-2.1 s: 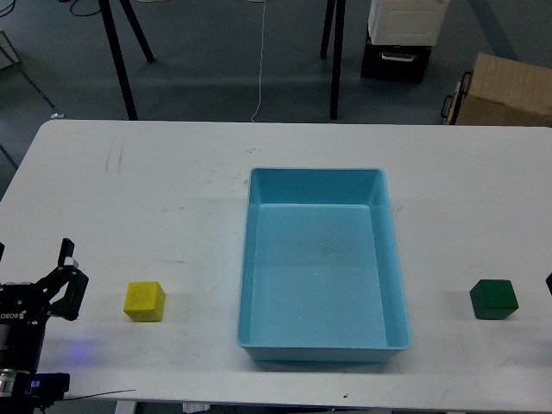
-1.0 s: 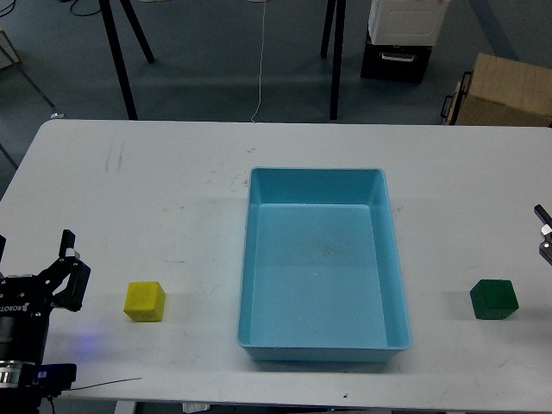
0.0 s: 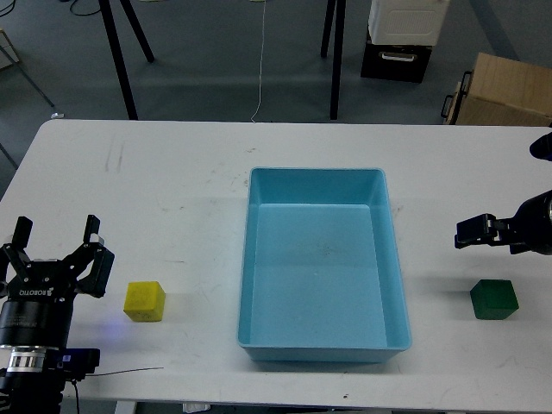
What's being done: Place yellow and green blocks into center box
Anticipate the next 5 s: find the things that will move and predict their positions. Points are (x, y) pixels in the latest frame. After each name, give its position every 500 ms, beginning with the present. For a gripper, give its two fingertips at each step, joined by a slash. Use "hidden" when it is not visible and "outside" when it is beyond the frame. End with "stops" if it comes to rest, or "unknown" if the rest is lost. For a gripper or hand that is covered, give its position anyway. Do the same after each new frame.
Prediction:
green block: (494, 299) (494, 299) (495, 297) (493, 267) (410, 201) (315, 234) (320, 264) (325, 279) (325, 287) stops
left gripper: (26, 219)/(92, 216) (30, 218)/(96, 217) (34, 220)/(101, 218) (40, 221)/(106, 220) (43, 220)/(108, 219) (44, 219)/(109, 218) (46, 218)/(111, 217) (49, 217)/(114, 216) (55, 216)/(119, 216) (60, 213)/(126, 215) (60, 213)/(126, 216)
right gripper: (456, 240)/(461, 243) (469, 279)/(476, 282) (476, 292)/(484, 293) (476, 265)/(483, 263) (394, 204)/(402, 198) (295, 243)/(306, 232) (298, 275)/(313, 264) (303, 261)/(317, 252) (326, 178)/(336, 173) (448, 70)/(462, 66) outside

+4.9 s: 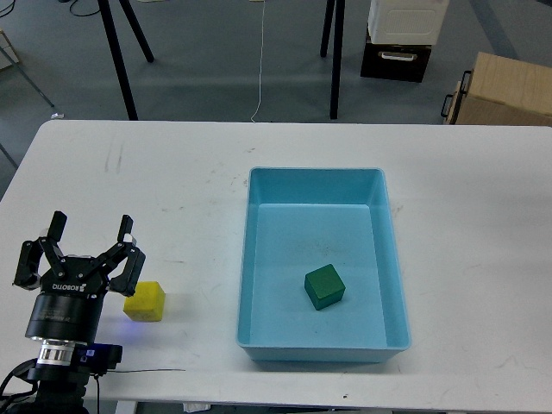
left gripper: (61, 213)/(127, 216) (55, 209)/(122, 212) (59, 199)/(126, 203) (55, 199)/(122, 203) (47, 196)/(115, 199) (20, 191)/(87, 190) (0, 167)/(14, 166) (0, 78)/(28, 103) (94, 123)/(99, 166) (171, 183)/(146, 231) (145, 276)/(151, 282)
right gripper: outside outside outside (525, 71)/(550, 55) (541, 177)/(550, 173) (550, 211)/(550, 209) outside (550, 213)/(550, 210) (544, 200)/(550, 197) (532, 187)/(550, 183) (531, 252)/(550, 249)

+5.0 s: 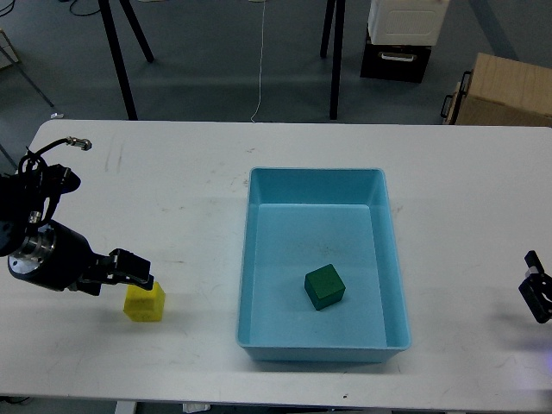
yellow block: (144, 301) (144, 301) (144, 301) (157, 290) (211, 234) (321, 233) (317, 258) (312, 264) (317, 271) stops
left gripper: (145, 278)/(151, 283) (149, 284)/(157, 289) (154, 291)/(165, 297) (169, 284)/(181, 291) (218, 227)/(224, 236) (330, 228)/(337, 238) (328, 253)/(335, 262) (322, 258)/(329, 266) (334, 254)/(345, 260) (398, 107)/(410, 109) (223, 0)/(242, 0)
right gripper: (531, 253)/(550, 250) (533, 257)/(550, 254) (534, 261)/(550, 259) (535, 263)/(550, 260) (539, 266)/(550, 264) (539, 270)/(550, 268) (538, 276)/(550, 273) (539, 277)/(550, 275) (540, 283)/(550, 281) (541, 271)/(550, 268) (549, 208)/(550, 205)

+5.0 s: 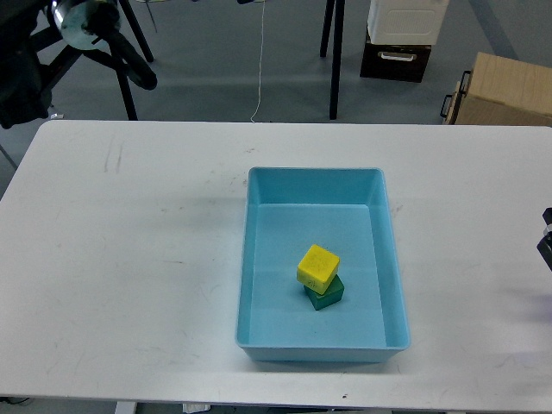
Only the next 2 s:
left gripper: (233, 0)/(250, 0) (49, 11)/(96, 10) (0, 101)/(6, 91) (0, 214)/(21, 210) (0, 243)/(53, 241)
right gripper: (549, 210)/(550, 207) (550, 184)/(550, 182) (549, 223)/(550, 220) outside outside

